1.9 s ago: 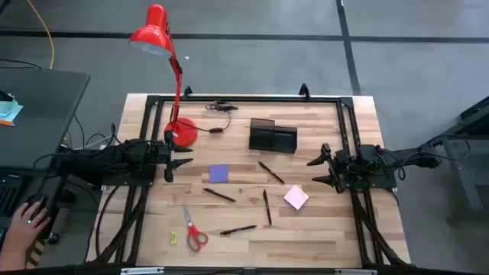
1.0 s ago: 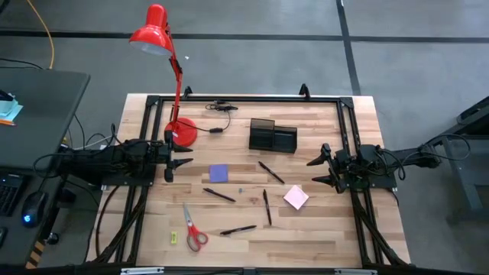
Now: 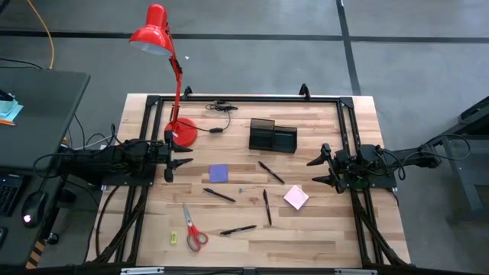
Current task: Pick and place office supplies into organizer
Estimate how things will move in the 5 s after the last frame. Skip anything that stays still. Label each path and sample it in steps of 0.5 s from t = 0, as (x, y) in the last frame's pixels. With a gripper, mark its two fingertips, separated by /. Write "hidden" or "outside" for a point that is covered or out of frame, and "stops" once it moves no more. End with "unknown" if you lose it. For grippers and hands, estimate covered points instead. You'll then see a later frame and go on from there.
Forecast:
robot's right gripper: (311, 178)/(307, 165) (311, 178)/(307, 165) (311, 178)/(307, 165) (309, 174)/(306, 159) (311, 173)/(307, 160) (309, 157)/(308, 146) (300, 162)/(299, 150) (272, 180)/(274, 170) (272, 181)/(278, 172) (275, 184)/(280, 178) (275, 181)/(280, 176)

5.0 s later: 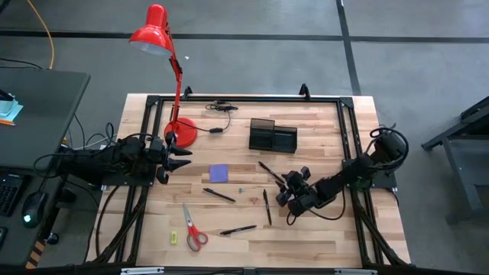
black pen: (271, 172) (271, 172) (271, 172) (270, 172) (265, 173) (256, 175) (248, 178) (244, 178) (240, 173) (239, 178) (238, 179)
robot's left gripper: (193, 154)/(191, 161) (193, 154)/(191, 161) (192, 154)/(191, 162) (193, 156)/(191, 163) (192, 161)/(189, 168) (196, 160)/(194, 167) (207, 163)/(205, 170) (216, 159)/(214, 169) (226, 165)/(224, 174) (231, 171)/(229, 180) (231, 172)/(229, 179)
robot's right gripper: (275, 181)/(280, 176) (276, 182)/(281, 176) (276, 181)/(279, 178) (277, 180)/(277, 179) (273, 182)/(273, 182) (265, 184)/(265, 184) (258, 186)/(259, 185) (255, 186)/(255, 185) (250, 181)/(251, 179) (244, 182)/(244, 181) (244, 182)/(244, 181)

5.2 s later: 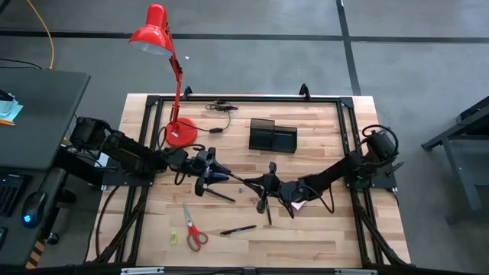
black pen: (238, 179) (239, 180) (239, 180) (240, 181) (246, 172) (251, 156) (254, 138) (258, 121) (261, 125) (261, 130) (261, 131)
robot's left gripper: (230, 173)/(229, 178) (230, 176)/(230, 176) (230, 176)/(230, 176) (230, 174)/(230, 174) (233, 166)/(233, 167) (250, 137)/(250, 138) (247, 116)/(248, 117) (256, 117)/(257, 117) (260, 119)/(261, 119) (257, 116)/(261, 123) (263, 129)/(265, 138)
robot's right gripper: (244, 182)/(244, 181) (244, 182)/(244, 181) (245, 186)/(245, 184) (252, 193)/(254, 187) (259, 195)/(263, 187) (262, 198)/(265, 190) (264, 199)/(267, 191) stops

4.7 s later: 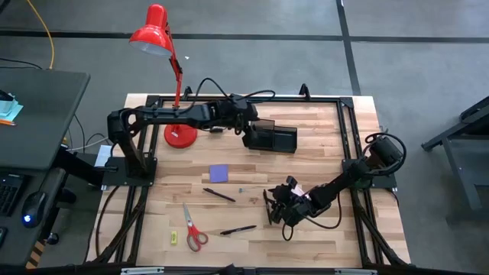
robot's left gripper: (260, 120)/(263, 129) (263, 148)/(263, 157) (235, 185)/(233, 195) (226, 190)/(223, 200) stops
robot's right gripper: (264, 197)/(267, 191) (268, 200)/(272, 194) (268, 205)/(271, 200) (263, 213)/(265, 208) (264, 211)/(268, 206) (264, 215)/(272, 207) (263, 214)/(269, 208) (264, 214)/(270, 208) (265, 214)/(270, 209) (268, 211)/(268, 210) (268, 207)/(268, 207)

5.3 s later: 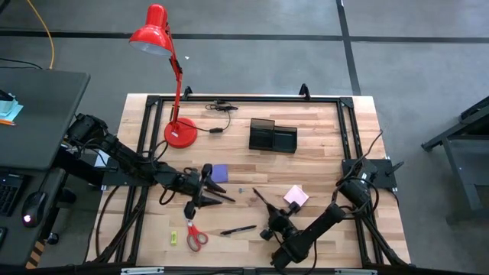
black pen: (264, 200) (257, 203) (250, 206) (244, 203) (244, 202) (244, 203) (246, 204) (248, 205) (248, 205) (247, 202) (247, 197)
robot's left gripper: (226, 194)/(222, 203) (225, 194)/(222, 203) (227, 183)/(226, 192) (228, 183)/(227, 192) (236, 191)/(235, 200) (237, 196)/(236, 203) (236, 200)/(236, 200) (236, 200)/(236, 201) (236, 200)/(236, 200) (237, 196)/(237, 196) (237, 196)/(237, 196)
robot's right gripper: (268, 205)/(269, 204) (263, 209)/(264, 208) (257, 213)/(258, 212) (252, 209)/(253, 209) (251, 208)/(252, 207) (251, 208)/(252, 207) (251, 207)/(251, 206) (250, 207)/(251, 206) (250, 209)/(253, 206) (250, 210)/(255, 205) (255, 199)/(263, 191)

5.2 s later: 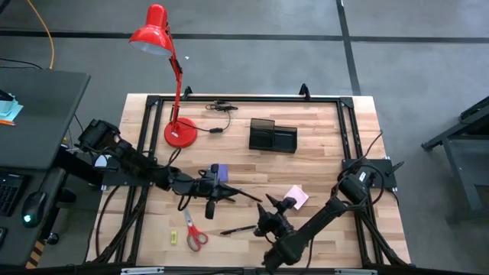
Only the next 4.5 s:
black pen: (247, 195) (254, 164) (261, 131) (260, 125) (259, 120) (260, 123) (261, 127) stops
robot's left gripper: (238, 191)/(238, 191) (245, 163)/(245, 163) (253, 129)/(253, 129) (250, 112)/(250, 112) (252, 118)/(252, 118) (256, 122)/(256, 122) (255, 121)/(257, 126) (260, 139)/(261, 145) (237, 183)/(235, 190) (218, 183)/(216, 189)
robot's right gripper: (259, 202)/(267, 193) (267, 214)/(274, 205) (268, 216)/(275, 207) (268, 216)/(276, 207) (268, 215)/(275, 206) (267, 215)/(275, 206) (267, 215)/(274, 206) (266, 222)/(273, 212) (267, 232)/(274, 222) (254, 230)/(260, 221)

